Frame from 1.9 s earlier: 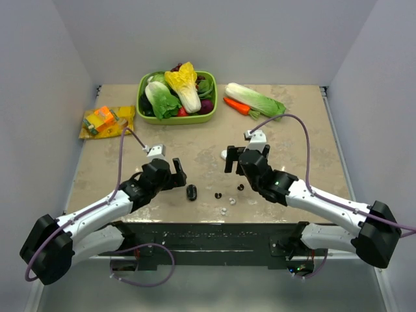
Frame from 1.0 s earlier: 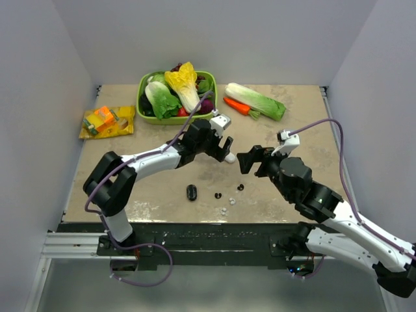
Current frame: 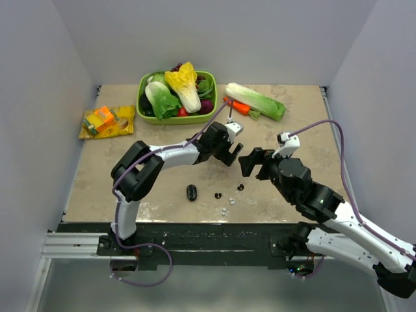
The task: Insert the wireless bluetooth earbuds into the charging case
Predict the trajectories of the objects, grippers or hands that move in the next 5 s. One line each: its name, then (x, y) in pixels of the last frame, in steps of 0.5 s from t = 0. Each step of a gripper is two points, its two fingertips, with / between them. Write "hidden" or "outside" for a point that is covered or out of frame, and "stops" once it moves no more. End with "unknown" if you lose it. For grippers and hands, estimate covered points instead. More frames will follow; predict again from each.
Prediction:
robot's left gripper: (219, 146)/(235, 159) (220, 150)/(235, 162) (221, 150)/(235, 161) (218, 151)/(235, 161) (220, 153)/(233, 159) (208, 162)/(222, 169) (208, 169)/(217, 183) (209, 168)/(218, 185) stops
robot's right gripper: (240, 157)/(262, 156) (239, 158)/(261, 156) (240, 158)/(262, 156) (241, 159)/(263, 158) (243, 159)/(265, 158) (248, 149)/(271, 150) (227, 153)/(250, 148) (210, 165)/(229, 155) (207, 170)/(225, 161) stops

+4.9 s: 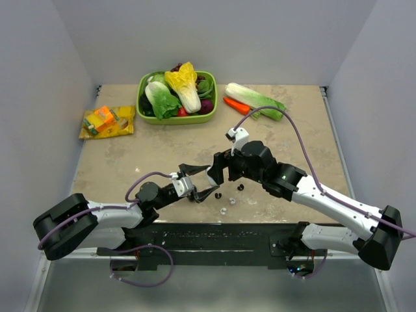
white charging case: (212, 176) (212, 176) (212, 174) (213, 174) (213, 174) (213, 173) (214, 171) (218, 168) (223, 159) (222, 155) hidden
robot's left gripper: (211, 167)/(219, 185) (210, 166)/(219, 184) (209, 165)/(218, 183) (209, 164)/(218, 182) (209, 164)/(218, 182) (208, 164)/(218, 182) (208, 163)/(218, 181) (209, 154)/(223, 175) (210, 151)/(225, 171) (212, 159)/(220, 180) (218, 161)/(221, 183)
robot's right gripper: (209, 171)/(227, 162) (211, 170)/(229, 161) (216, 167)/(235, 159) (215, 165)/(231, 157) (213, 166)/(223, 161) (213, 165)/(220, 162) (216, 165)/(216, 165) (222, 157)/(222, 157) (232, 149)/(232, 149) (221, 158)/(222, 157) (224, 161)/(225, 161)

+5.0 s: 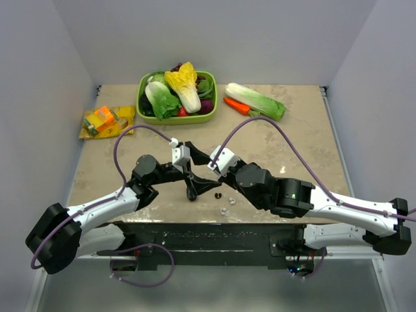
white charging case: hidden hidden hidden hidden hidden hidden (208, 178) (203, 179) (197, 181) stops
robot's left gripper: (218, 161)/(221, 183) (221, 165)/(223, 183) (224, 166)/(224, 181) (225, 167)/(225, 184) (226, 174)/(226, 182) (225, 176)/(225, 182) (220, 179)/(220, 185) (211, 182)/(212, 188) (204, 180)/(206, 187) stops
robot's right gripper: (224, 161)/(225, 161) (223, 162)/(223, 162) (220, 163)/(220, 163) (218, 164)/(219, 164) (219, 164)/(220, 163) (219, 164)/(219, 164) (222, 156)/(234, 146) (228, 171)/(240, 166) (227, 192)/(235, 189) (228, 198)/(233, 197) (233, 197)/(241, 197)

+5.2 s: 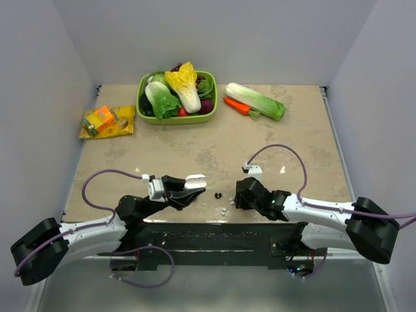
white charging case: (195, 182) (196, 182) (196, 182) (197, 181) (207, 170) (220, 172) (220, 180) (220, 182) (220, 181) (220, 181) (217, 181)
white earbud: (232, 201) (231, 202) hidden (230, 192) (233, 176) (223, 179) hidden hidden hidden hidden hidden
robot's left gripper: (202, 181)/(205, 188) (203, 181)/(205, 188) (203, 182)/(206, 188) (203, 181)/(206, 188) (214, 172)/(216, 178) (227, 177)/(226, 183) (228, 185)/(226, 191) (228, 188)/(227, 193) (229, 186)/(227, 192) (229, 184)/(227, 190) (230, 180)/(228, 187)
robot's right gripper: (235, 199)/(242, 199) (230, 199)/(238, 198) (228, 199)/(232, 198) (230, 188)/(230, 188) (233, 175)/(233, 175) (225, 178)/(225, 178) (220, 177)/(221, 177) (219, 177)/(219, 177) (220, 177)/(220, 176) (218, 176)/(218, 176) (220, 176)/(226, 166)

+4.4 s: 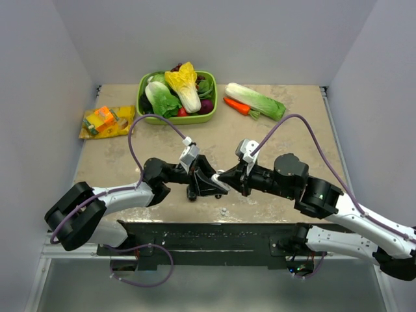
white charging case: (220, 181) (217, 181) (214, 181) (206, 186) (202, 188) (202, 188) (202, 190) stops
white earbud: hidden hidden (218, 186) (210, 190) (207, 192) (206, 192) (207, 194) stops
robot's left gripper: (229, 185)/(227, 191) (230, 181)/(228, 187) (222, 185)/(222, 191) (209, 190)/(209, 197) (209, 190)/(209, 197) (209, 191)/(209, 198) (209, 192)/(209, 199) (209, 193)/(209, 200) stops
robot's right gripper: (219, 176)/(219, 176) (218, 177)/(223, 169) (241, 158)/(252, 152) (220, 206)/(224, 203) (213, 212)/(217, 208) (215, 210)/(220, 207) (218, 213)/(223, 210) (221, 210)/(225, 208) (224, 210)/(225, 210) (229, 204)/(229, 204) (226, 211)/(226, 211)

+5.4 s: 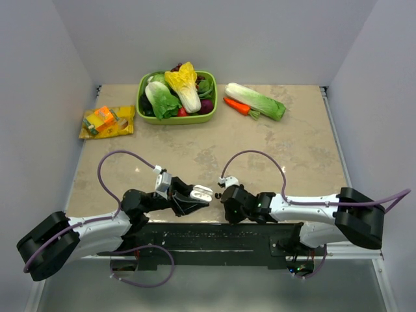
robot's right gripper: (226, 217)/(226, 217) (232, 213)/(232, 213) (224, 211)/(231, 208) (220, 212)/(227, 208) (220, 211)/(228, 207) (223, 210)/(230, 207) (224, 209)/(231, 206) (227, 206)/(233, 205) (230, 206)/(234, 205) (234, 206)/(234, 205) (238, 203)/(238, 203)

